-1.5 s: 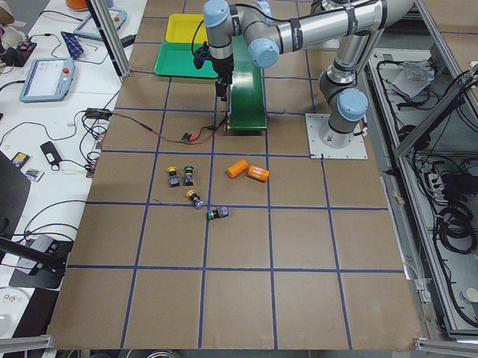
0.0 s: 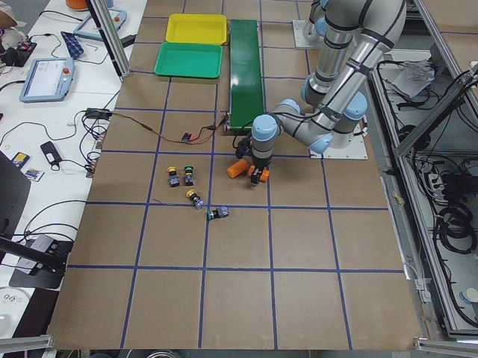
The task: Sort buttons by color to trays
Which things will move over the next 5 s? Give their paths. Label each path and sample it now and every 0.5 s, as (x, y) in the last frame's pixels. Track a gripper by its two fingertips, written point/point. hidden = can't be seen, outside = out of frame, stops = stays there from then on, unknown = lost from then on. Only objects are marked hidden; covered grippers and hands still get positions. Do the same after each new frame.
orange cylinder with white print: (258, 174) (255, 161) (253, 146) (254, 126) (255, 110) (255, 109) (254, 108) (253, 104) (252, 100) (251, 96) (251, 93)
green push button: (189, 175) (189, 175) (189, 175) (189, 175) (189, 175) (189, 175) (189, 175) (189, 175) (189, 175) (190, 171) (193, 161)
robot's left gripper: (256, 182)/(264, 166) (260, 177)/(264, 168) (249, 145)/(256, 137) (247, 112)/(257, 107) (250, 113)/(260, 110) (247, 113)/(261, 109) (232, 117)/(250, 109) (208, 137)/(225, 126) (182, 168)/(201, 158) (180, 184)/(199, 174) (185, 184)/(196, 178)

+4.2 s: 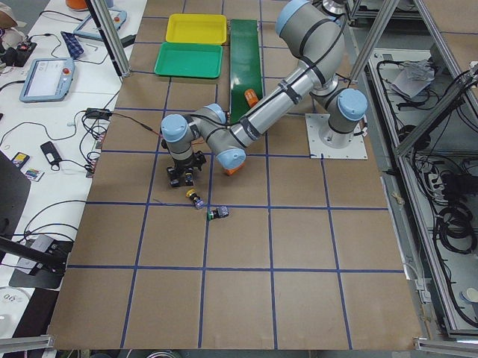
orange cylinder with white print: (252, 98) (251, 94) (251, 91) (250, 88) (251, 86) (251, 85) (248, 82) (245, 79) (244, 76) (244, 74) (244, 71)
green push button: (189, 175) (192, 166) (195, 157) (198, 148) (219, 126) (239, 105) (242, 101) (244, 97) hidden hidden hidden
robot's left gripper: (181, 180)/(199, 169) (181, 185)/(199, 175) (188, 181)/(195, 177) (207, 151)/(210, 145) (235, 122)/(236, 115) (248, 108)/(248, 102) (252, 110)/(251, 98) (232, 114)/(232, 97) (197, 144)/(203, 126) (169, 182)/(184, 166) (168, 189)/(184, 176)

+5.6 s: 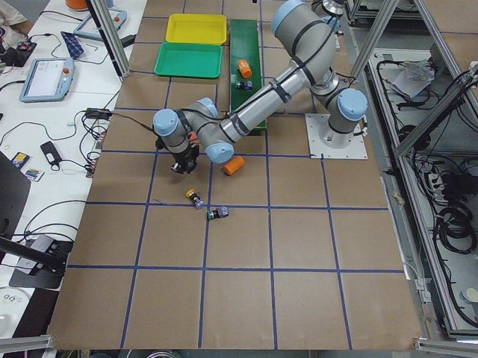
orange cylinder with white print: (244, 69) hidden hidden hidden hidden (243, 56) (243, 53) (243, 51) (243, 49) (243, 47) (243, 44)
plain orange cylinder: (234, 166) (234, 166) (234, 166) (234, 166) (234, 166) (234, 166) (234, 166) (234, 166) (232, 153) (229, 138) (231, 125)
green push button: (244, 86) hidden hidden hidden hidden hidden hidden (243, 66) hidden hidden hidden
yellow push button: (180, 167) (206, 140) (232, 113) (245, 101) (246, 102) (246, 99) (246, 96) (246, 93) hidden hidden hidden
robot's left gripper: (189, 172)/(195, 165) (218, 138)/(221, 130) (245, 113)/(245, 106) (254, 107)/(252, 101) (245, 113)/(241, 98) (245, 139)/(239, 123) (240, 165)/(232, 149) (238, 172)/(231, 157) (234, 170)/(230, 162) (234, 151)/(228, 143) (240, 119)/(231, 114)
robot's right gripper: (255, 4)/outside (255, 4)/outside (256, 6)/outside (255, 6)/outside (253, 6)/outside (250, 5)/outside (243, 5)/outside (242, 7)/outside (242, 9)/outside (240, 13)/(244, 3) (235, 25)/(238, 15)

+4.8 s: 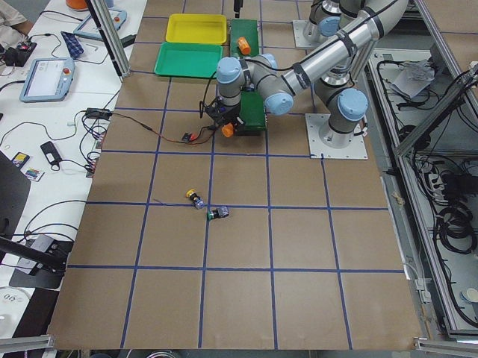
orange cylinder with white print: (243, 46) (243, 43) (243, 41) (243, 38) (243, 37) (243, 35) (243, 32) (243, 30) (242, 28) (242, 26) (242, 24)
plain orange cylinder: (228, 129) (234, 120) (241, 111) (245, 105) (245, 101) (246, 98) (245, 95) (245, 92) (245, 89) (245, 87) (245, 84)
green push button: hidden hidden hidden hidden hidden (236, 42) (219, 37) (207, 40) (199, 47) (191, 54) (189, 57)
yellow push button: hidden hidden (246, 79) (246, 78) (245, 75) (245, 73) (245, 70) (245, 68) (245, 65) (245, 63) (245, 60)
yellow push button: (195, 198) (195, 198) (195, 198) (195, 198) (195, 198) (195, 198) (195, 198) (198, 194) (202, 187) (206, 180) (225, 150)
robot's left gripper: (236, 131)/(229, 125) (245, 109)/(236, 106) (252, 108)/(243, 106) (248, 111)/(231, 104) (238, 141)/(225, 128) (217, 177)/(211, 159) (192, 203)/(197, 183) (189, 210)/(199, 192) (197, 209)/(207, 193) (203, 192)/(207, 185) (230, 151)/(231, 145)
robot's right gripper: (237, 19)/(241, 9) (234, 34)/(237, 23) (231, 48)/(235, 39) (237, 56)/(240, 46) (242, 58)/(244, 49) (238, 50)/(239, 45) (221, 40)/(223, 35) (198, 46)/(201, 41) (190, 51)/(195, 44) (209, 32)/(215, 22) (230, 28)/(236, 17)

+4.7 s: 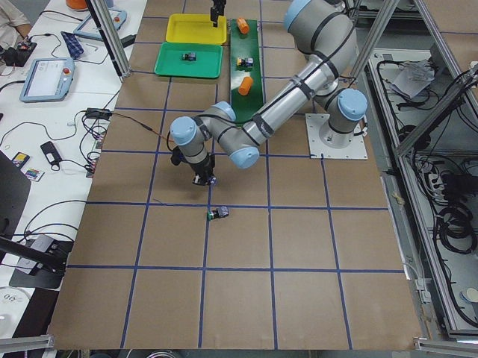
orange cylinder with white print: (242, 25) (241, 23) (242, 22) hidden hidden hidden hidden hidden (229, 13) stops
plain orange cylinder: (245, 86) (245, 83) hidden hidden hidden (245, 70) (245, 69) (245, 67) (244, 64) (244, 62) (244, 59)
yellow push button: (245, 62) (245, 59) hidden hidden hidden (243, 48) (237, 40) (226, 27) (214, 19) (208, 18) (207, 23)
yellow push button: (207, 177) (233, 137) (246, 109) (249, 103) (249, 102) hidden hidden (249, 93) (248, 90) (248, 88) (248, 85)
green push button: (218, 213) (218, 213) (218, 213) (218, 213) (218, 213) (218, 213) (218, 213) (218, 213) (218, 213) (222, 192) (230, 149)
robot's left gripper: (210, 181)/(213, 175) (238, 141)/(239, 135) (251, 111)/(251, 106) (256, 105)/(256, 99) (244, 109)/(245, 98) (237, 142)/(236, 125) (229, 183)/(224, 165) (223, 214)/(217, 195) (220, 221)/(215, 204) (221, 210)/(218, 201) (218, 152)/(218, 144)
robot's right gripper: (217, 27)/(223, 17) (233, 29)/(238, 19) (236, 38)/(240, 28) (238, 46)/(240, 36) (241, 54)/(243, 43) (244, 55)/(246, 46) (242, 48)/(243, 43) (223, 25)/(224, 20) (210, 16)/(212, 12) (207, 25)/(210, 20) (212, 18)/(217, 9)

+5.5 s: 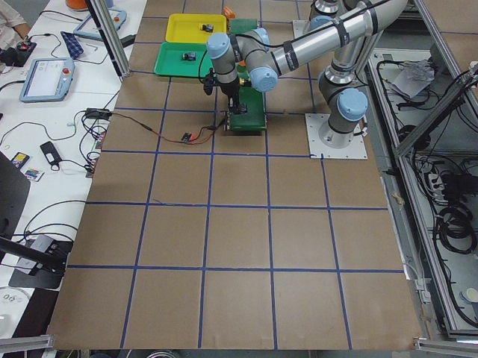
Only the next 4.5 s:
plain orange cylinder: (244, 57) hidden hidden hidden (245, 48) (245, 46) (245, 44) (245, 42) (245, 40) (245, 38)
yellow push button: (248, 83) hidden hidden hidden (247, 72) (247, 70) (247, 67) (247, 65) (247, 63) (247, 60)
green push button: (238, 109) (241, 107) (245, 105) (245, 102) (245, 99) (245, 97) (245, 95) (245, 92) (245, 89) (244, 87)
robot's left gripper: (237, 115)/(237, 108) (244, 106)/(244, 99) (245, 108)/(245, 100) (233, 96)/(235, 82) (225, 62)/(228, 48) (223, 57)/(226, 43) (222, 71)/(223, 56) (228, 70)/(229, 55) (224, 65)/(225, 50) (218, 56)/(220, 42)
robot's right gripper: outside outside outside outside (243, 1)/outside (244, 7)/outside (243, 10)/(245, 1) (242, 18)/(245, 10) (238, 34)/(242, 26) (238, 47)/(243, 38)

